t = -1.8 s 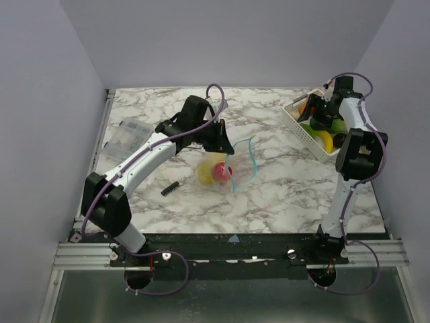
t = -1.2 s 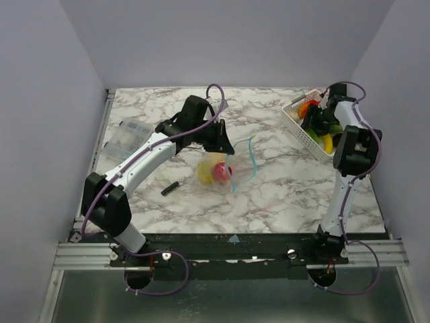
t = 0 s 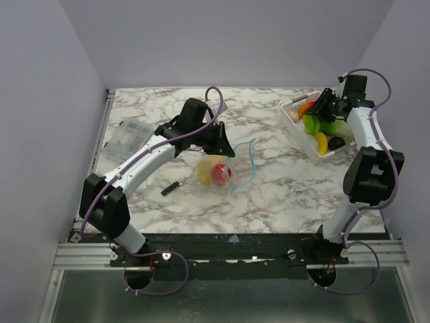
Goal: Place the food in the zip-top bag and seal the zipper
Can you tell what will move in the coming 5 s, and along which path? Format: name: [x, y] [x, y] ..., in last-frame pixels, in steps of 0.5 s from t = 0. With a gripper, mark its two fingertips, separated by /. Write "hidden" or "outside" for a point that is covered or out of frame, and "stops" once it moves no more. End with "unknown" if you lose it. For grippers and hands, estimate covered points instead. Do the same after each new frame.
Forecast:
green star fruit: [311, 124] [269, 141] [249, 152] [241, 167] [242, 167] [232, 173] stops
robot's right gripper: [305, 113]/[311, 117] [262, 127]/[267, 129] [242, 136]/[245, 136] [235, 149]/[239, 148] [235, 150]/[244, 149] [238, 143]/[250, 142] [255, 123]/[274, 124] [292, 110]/[309, 118] [288, 110]/[303, 119] [296, 101]/[310, 112] [307, 100]/[325, 110]

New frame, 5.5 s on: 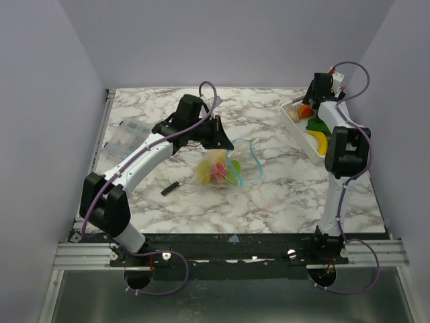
red tomato: hidden hidden hidden [312, 112] [280, 124] [257, 145] [242, 162] [235, 164] [231, 171] [229, 175] [229, 176]
robot's right gripper: [313, 102]/[331, 110] [316, 106]/[332, 113] [313, 108]/[325, 113] [307, 109]/[319, 114] [282, 115]/[294, 119] [253, 142]/[261, 143] [238, 162]/[245, 161] [226, 168]/[235, 167] [222, 166]/[233, 163] [237, 138]/[254, 138] [296, 108]/[318, 119]

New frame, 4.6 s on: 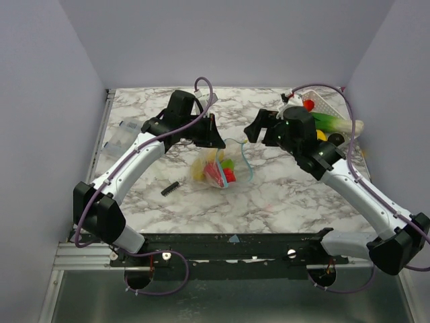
clear zip-top bag with blue zipper: [222, 166] [222, 167] [224, 168] [224, 168] [224, 168] [224, 167] [224, 167] [227, 169] [234, 169] stops
green star fruit: [226, 168] [227, 168] [230, 170] [230, 170] [230, 170] [229, 169] [229, 169] [231, 172] [237, 171] [242, 169] [242, 168]
red tomato: [228, 176] [229, 176] [234, 177] [234, 177] [234, 177] [233, 176] [233, 177] [236, 180] [247, 178] [256, 174] [255, 174]
yellow banana: [320, 139] [320, 139] [320, 140] [320, 141] [318, 137] [315, 118] [255, 141] [239, 150] [240, 147] [243, 151] [231, 164]
red-orange mango: [304, 108] [304, 108] [304, 108] [304, 108] [311, 105] stops
red apple: [213, 171] [214, 171] [216, 171] [216, 171] [216, 171] [214, 170] [214, 171] [218, 174] [226, 177] [232, 176] [230, 178]
yellow lemon: [198, 170] [198, 170] [199, 170] [199, 170] [199, 170] [198, 170] [199, 170] [205, 174] [213, 179] [219, 181] [215, 183]
robot's left gripper: [225, 145]/[225, 145] [225, 147]/[225, 147] [226, 149]/[227, 149] [227, 149]/[227, 149] [227, 149]/[227, 149] [227, 147]/[227, 148] [227, 147]/[227, 147] [228, 146]/[229, 146] [233, 145]/[233, 145] [237, 143]/[237, 143] [237, 144]/[238, 144]
robot's right gripper: [246, 129]/[266, 131] [307, 112]/[327, 124] [311, 131]/[330, 138] [313, 138]/[329, 142] [317, 135]/[323, 137] [316, 115]/[323, 117] [252, 136]/[257, 137] [233, 141]/[238, 141] [239, 135]/[245, 134] [243, 142]/[249, 140] [240, 149]/[255, 145]

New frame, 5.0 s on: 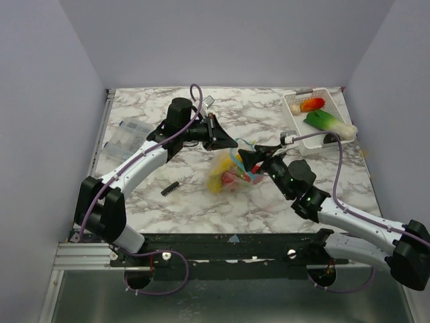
red tomato: [255, 174] [252, 172] [246, 168] [247, 169] [249, 170] stops
yellow banana: [232, 164] [223, 166] [218, 168] [218, 170] stops
red-orange mango: [312, 104] [312, 104] [312, 104] [312, 104] [312, 104] [312, 105] [312, 106] [307, 95] [286, 121] [260, 136] [250, 147]
robot's left gripper: [237, 144]/[238, 144] [234, 142]/[234, 142] [226, 144]/[226, 144] [225, 148]/[225, 148] [226, 150]/[226, 150] stops
robot's right gripper: [240, 149]/[254, 145] [246, 142]/[264, 140] [282, 100]/[304, 108] [304, 100]/[316, 112] [310, 97]/[317, 110] [308, 101]/[314, 114] [309, 103]/[313, 112] [304, 90]/[309, 98] [282, 119]/[288, 125] [255, 147]/[261, 148] [250, 170]/[255, 172]

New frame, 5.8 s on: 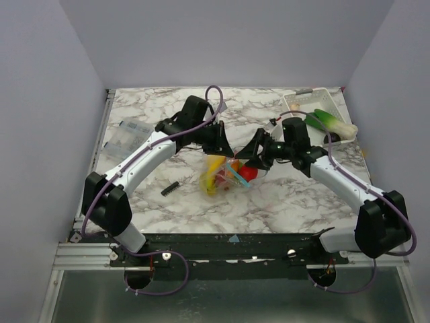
red tomato: [248, 173] [247, 175] [247, 176] [246, 179] [245, 180] stops
dark purple round fruit: [331, 139] [331, 139] hidden hidden hidden hidden hidden hidden [312, 127] hidden [330, 143]
white plastic basket: [316, 120] [316, 120] [316, 120] [316, 120] [316, 120] [313, 118] [308, 115] [302, 110] [302, 109] [308, 121] [311, 126]
green and white bok choy: [331, 124] [331, 124] [331, 124] [331, 124] [331, 123] [328, 119] [325, 116] [320, 114] [317, 115] [320, 122] [321, 126]
small beige garlic bulb: [295, 108] [295, 108] hidden [295, 108] [295, 108] [293, 106] [290, 103] [290, 97] [290, 95] [293, 109] [293, 113]
robot's left gripper: [233, 154]/[233, 154] [227, 158]/[227, 158] [226, 157]/[227, 157] [226, 161]/[226, 161] [227, 162]/[227, 162] [227, 163]/[228, 163] stops
robot's right gripper: [236, 156]/[245, 164] [246, 146]/[256, 151] [285, 118]/[303, 125] [309, 130]/[329, 136] [320, 138]/[339, 142] [319, 134]/[338, 137] [317, 131]/[335, 134] [301, 127]/[314, 131] [299, 103]/[315, 108] [304, 135]/[321, 139] [312, 130]/[331, 135]

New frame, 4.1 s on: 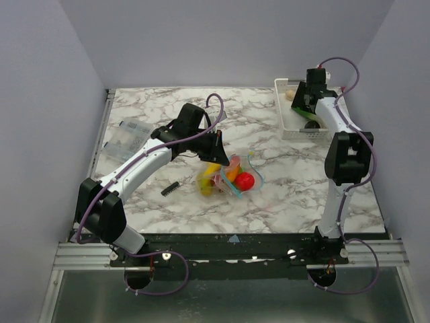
dark purple round fruit: [312, 127] hidden [330, 143] hidden hidden [299, 140] [267, 149] [252, 170] [240, 183] [233, 186] [227, 186]
white plastic basket: [302, 109] [310, 124] stops
green and white bok choy: [317, 116] [321, 124] stops
small beige garlic bulb: [290, 95] [294, 113] [293, 113] [293, 113] [292, 113] stops
robot's right gripper: [298, 107]/[313, 112] [306, 140]/[323, 145] [313, 131]/[332, 136] [319, 142]/[337, 145] [320, 140]/[333, 142] [303, 129]/[315, 134] [267, 141]/[277, 143] [255, 170]/[263, 169] [238, 181]/[250, 179] [250, 168]/[264, 166] [251, 182]/[258, 181]

